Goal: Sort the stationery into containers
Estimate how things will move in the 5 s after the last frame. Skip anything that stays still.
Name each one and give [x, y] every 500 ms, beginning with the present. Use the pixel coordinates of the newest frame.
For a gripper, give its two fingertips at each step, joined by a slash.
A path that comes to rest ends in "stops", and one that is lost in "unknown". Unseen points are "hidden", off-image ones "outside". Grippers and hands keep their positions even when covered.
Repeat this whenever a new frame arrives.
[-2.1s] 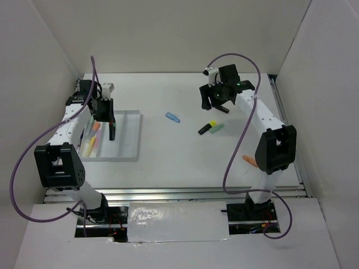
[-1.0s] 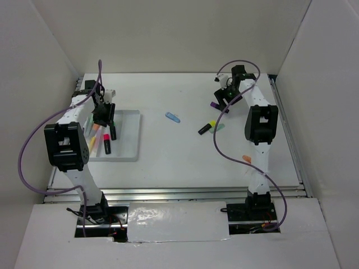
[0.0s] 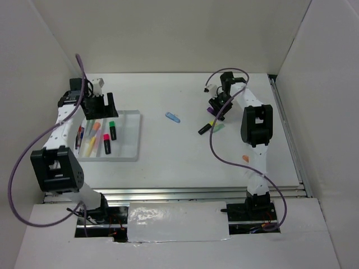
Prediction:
purple-capped black highlighter: [215, 114] [180, 107] [168, 116] [155, 117] [113, 118] [108, 134] [114, 138] [117, 140] stops
yellow-capped black highlighter: [207, 128] [207, 128] [207, 128] [207, 128] [207, 128] [207, 128] [207, 128] [207, 128] [207, 127] [207, 130] [198, 131]
robot's left gripper: [103, 117]/[118, 115] [141, 101]/[155, 101] [158, 109]/[168, 107] [160, 113]/[163, 112] [111, 116]/[115, 115] [106, 128]/[110, 128] [107, 131]/[116, 131] [110, 127]/[120, 125] [110, 127]/[120, 125] [109, 125]/[119, 124] [113, 129]/[123, 126]
robot's right gripper: [218, 118]/[221, 116] [182, 114]/[185, 111] [168, 121]/[171, 119] [162, 125]/[167, 121] [189, 135]/[197, 133] [195, 129]/[204, 131] [195, 131]/[209, 135] [199, 127]/[209, 131] [200, 126]/[209, 127] [206, 131]/[208, 130] [203, 137]/[207, 137]

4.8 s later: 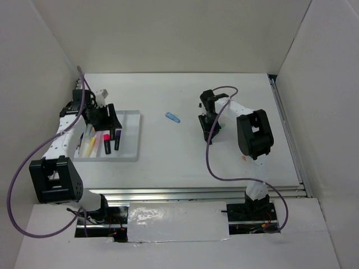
yellow-capped black highlighter: [208, 135] [179, 123] [163, 126] [158, 130] [131, 132] [111, 136] [111, 140] [113, 140] [113, 140] hidden [113, 140]
robot's left gripper: [111, 128]/[121, 126] [133, 123]/[142, 122] [151, 125]/[160, 123] [156, 126]/[159, 125] [133, 119]/[136, 118] [108, 135]/[111, 135] [106, 133]/[114, 133] [123, 118]/[135, 120] [158, 110]/[170, 110] [164, 116]/[177, 114] [169, 121]/[174, 121]
robot's right gripper: [206, 139]/[210, 138] [176, 128]/[180, 127] [162, 132]/[165, 130] [156, 136]/[160, 134] [161, 128]/[172, 124] [179, 122]/[189, 119] [177, 116]/[188, 113] [196, 124]/[207, 122] [224, 121]/[236, 122] [225, 125]/[237, 126] [227, 124]/[239, 126]

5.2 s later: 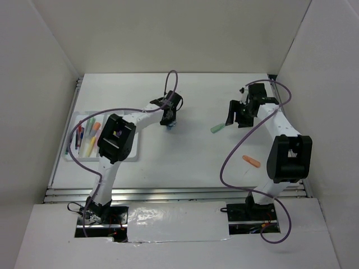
translucent blue correction tape: [169, 122] hidden [128, 128] [125, 131] [128, 136] stops
translucent green correction tape: [218, 128] [218, 128] [218, 128] [217, 128] [210, 128] [203, 129] hidden hidden [174, 127] [164, 132] [142, 126]
robot's left gripper: [167, 125]/[171, 125] [140, 109]/[145, 110] [126, 129]/[131, 129] [122, 133]/[128, 132] [124, 129]/[138, 129] [139, 120]/[152, 121] [140, 121]/[153, 122] [139, 122]/[152, 122] [150, 124]/[161, 120] [162, 128]/[167, 126] [154, 125]/[156, 124]
robot's right gripper: [226, 124]/[238, 126] [212, 131]/[224, 131] [210, 128]/[225, 130] [210, 129]/[222, 131] [215, 126]/[215, 126] [196, 131]/[200, 130] [202, 132]/[211, 129] [204, 132]/[208, 130] [179, 130]/[182, 129] [165, 136]/[169, 134] [170, 135]/[179, 131]

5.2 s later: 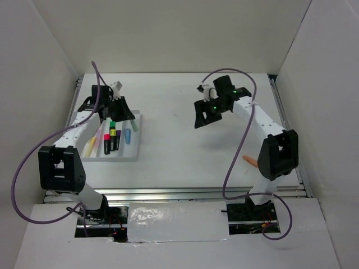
translucent green correction tape: [134, 124] [127, 135] [130, 142] [132, 145] stops
translucent orange correction tape: [251, 161] [251, 161] [251, 161] [251, 161] [228, 135] [200, 128] [180, 136] [176, 135] [165, 133] [141, 130] [127, 130]
robot's left gripper: [133, 118]/[135, 118] [125, 132]/[127, 132] [121, 133]/[130, 132] [123, 133]/[132, 132] [129, 133]/[137, 131] [152, 122]/[160, 121] [168, 125]/[173, 122] [170, 131]/[174, 129] [170, 130]/[172, 129] [135, 125]/[138, 124] [124, 125]/[127, 125]
robot's right gripper: [195, 127]/[204, 124] [238, 147]/[248, 143] [252, 162]/[263, 157] [251, 164]/[257, 160] [237, 151]/[240, 148] [190, 134]/[192, 131] [177, 141]/[180, 138] [175, 138]/[177, 135] [172, 138]/[177, 133] [187, 129]/[193, 126] [196, 136]/[201, 135]

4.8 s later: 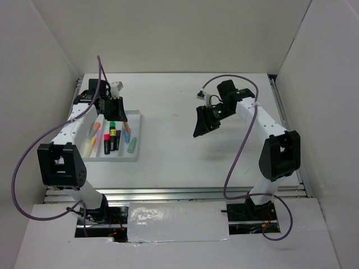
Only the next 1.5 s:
translucent orange correction tape: [126, 126] [127, 137] [130, 139] [130, 139]
robot's left gripper: [125, 120]/[127, 120] [127, 132]/[130, 132] [123, 127]/[139, 130] [128, 116]/[144, 123]
robot's right gripper: [194, 136]/[200, 134] [196, 137]/[202, 135] [198, 136]/[205, 134] [222, 132]/[240, 127]

